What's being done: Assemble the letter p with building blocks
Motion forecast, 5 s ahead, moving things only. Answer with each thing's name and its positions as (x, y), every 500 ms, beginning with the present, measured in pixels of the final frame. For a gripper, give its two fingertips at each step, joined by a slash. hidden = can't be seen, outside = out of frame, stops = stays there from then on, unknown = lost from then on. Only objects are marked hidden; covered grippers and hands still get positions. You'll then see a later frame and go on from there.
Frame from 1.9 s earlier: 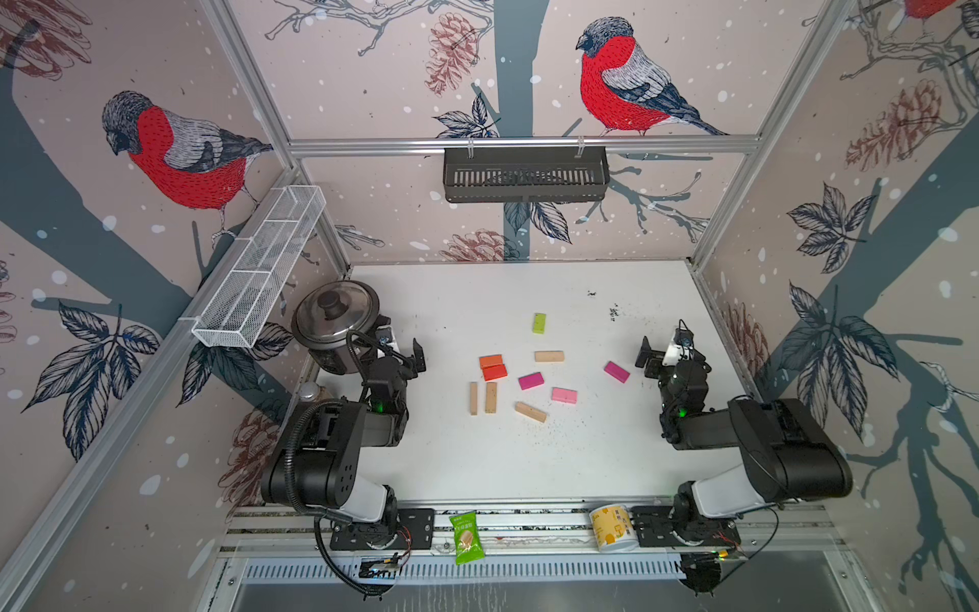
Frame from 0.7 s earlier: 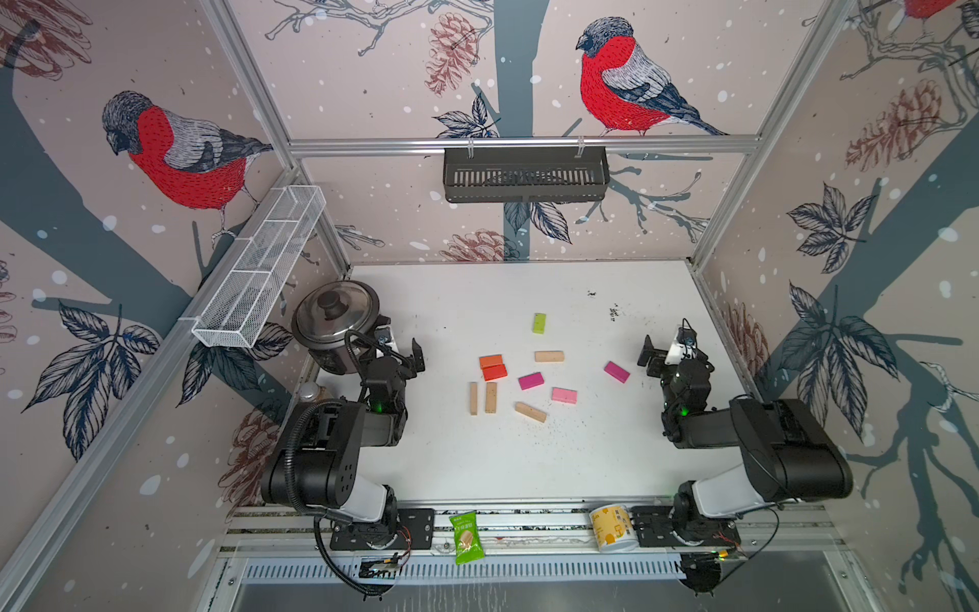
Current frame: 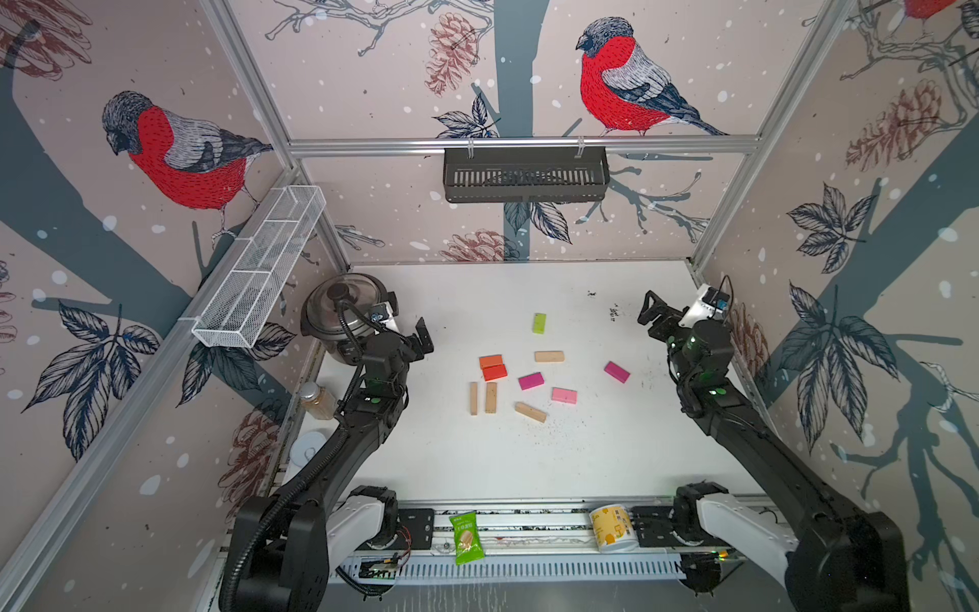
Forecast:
robot's left gripper: (383, 329)/(422, 320) (402, 338)/(435, 327) (429, 333)/(460, 325) (481, 358)/(520, 358) (480, 354)/(516, 348) (479, 358)/(508, 352) (480, 361)/(505, 356) (482, 362)/(501, 359) (482, 348)/(503, 344) (477, 332)/(497, 329) (476, 331)/(495, 329)
robot's right gripper: (650, 292)/(685, 308) (657, 306)/(683, 326) (632, 323)/(658, 339) (595, 348)/(626, 354) (590, 349)/(623, 355) stops

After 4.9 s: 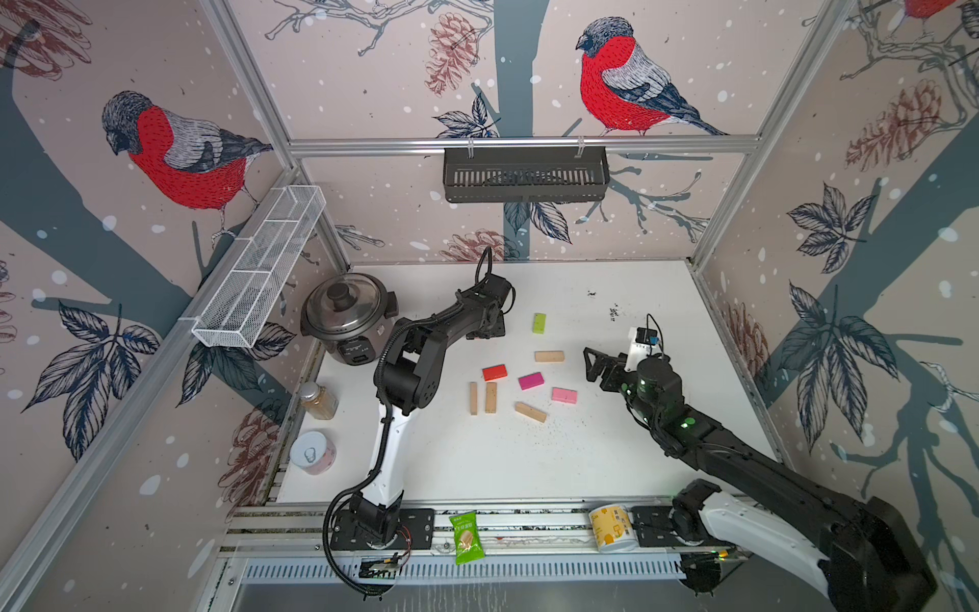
robot's left gripper: (475, 332)/(495, 330) (476, 331)/(496, 329) (474, 331)/(498, 328) (469, 330)/(502, 326) (469, 334)/(503, 330) (467, 363)/(498, 365) (479, 360)/(504, 367) (483, 361)/(506, 370) (484, 348)/(511, 356) (440, 359)/(476, 350) (407, 370)/(437, 352)
robot's right gripper: (586, 350)/(618, 355) (585, 350)/(618, 355) (585, 350)/(618, 355) (584, 350)/(617, 355) (584, 351)/(617, 355) (583, 350)/(615, 354) (577, 353)/(609, 354) (578, 353)/(610, 355) (581, 350)/(612, 351) (524, 354)/(557, 341) (488, 364)/(510, 345)

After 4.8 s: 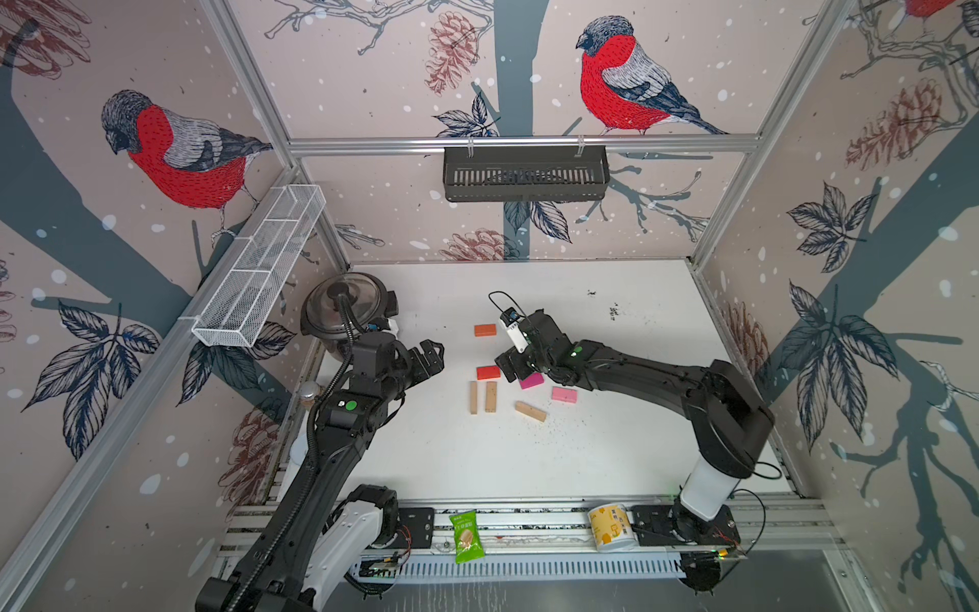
red block: (488, 372) (488, 372) hidden hidden hidden hidden hidden (511, 352) (511, 352) (512, 348) hidden
robot's right gripper: (496, 361)/(523, 342) (482, 376)/(498, 356) (481, 379)/(494, 363) (492, 369)/(499, 361) (506, 354)/(517, 349) (508, 359)/(525, 352) (506, 359)/(520, 353) (506, 361)/(520, 356) (510, 362)/(522, 358) (511, 359)/(521, 355) (504, 342)/(514, 340)

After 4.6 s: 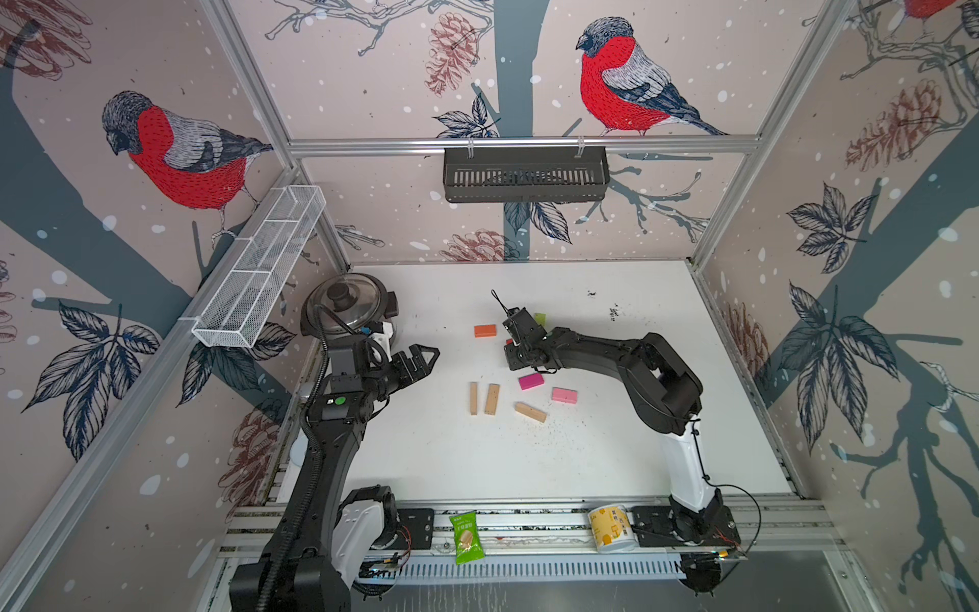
robot's right gripper: (511, 356)/(521, 353) (503, 341)/(513, 339) (498, 341)/(509, 339) (493, 342)/(509, 340) (491, 341)/(515, 338) (490, 330)/(516, 329) (483, 327)/(508, 326) (482, 330)/(507, 329) (481, 332)/(506, 332) (480, 334)/(505, 333) (485, 324)/(511, 326)

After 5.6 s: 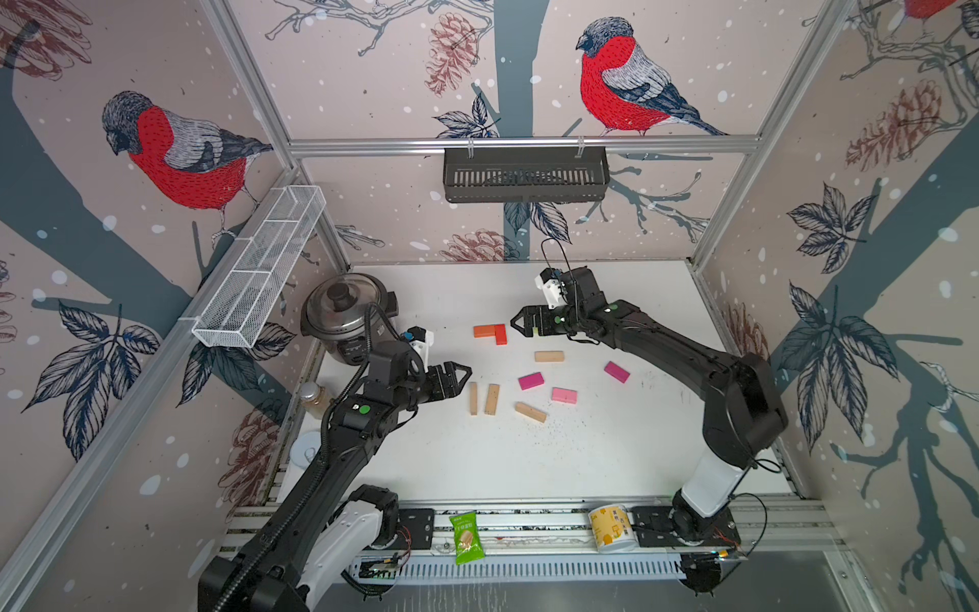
robot's left gripper: (446, 376)/(470, 370) (462, 397)/(481, 394) (465, 401)/(479, 398) (469, 403)/(478, 401) (473, 400)/(479, 399) (471, 398)/(476, 396) (478, 397)/(482, 395) (473, 397)/(483, 392) (471, 393)/(490, 387) (467, 395)/(486, 389) (469, 395)/(483, 391)
robot's right gripper: (511, 323)/(539, 321) (550, 362)/(580, 358) (554, 363)/(584, 359) (549, 363)/(579, 359) (548, 367)/(578, 362) (547, 368)/(577, 364) (542, 371)/(571, 365) (531, 378)/(558, 367) stops

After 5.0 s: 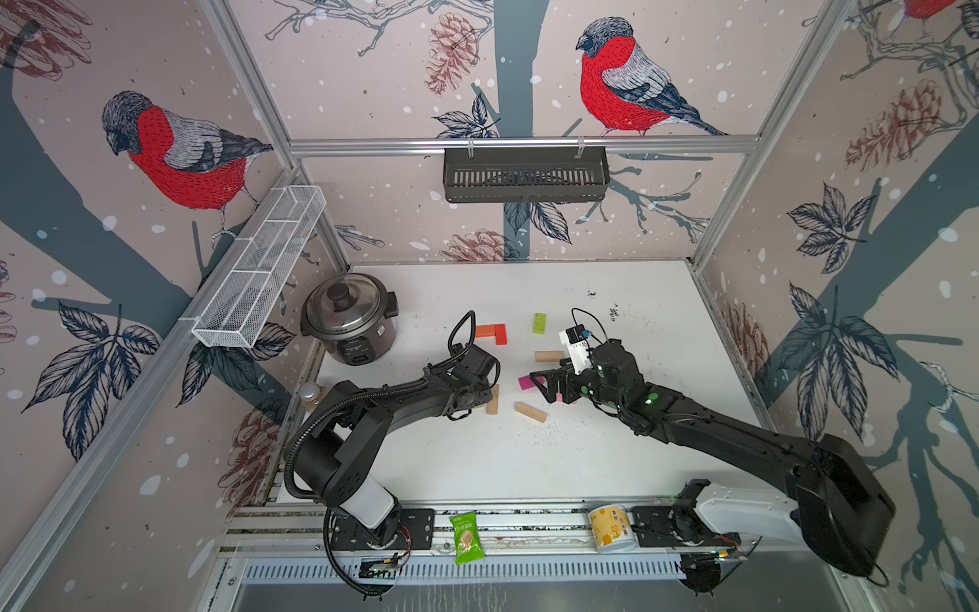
robot's left gripper: (469, 395)/(483, 391) (470, 400)/(483, 396) (471, 399)/(481, 396) (478, 385)/(488, 383) (480, 360)/(489, 358) (478, 357)/(487, 356) stops

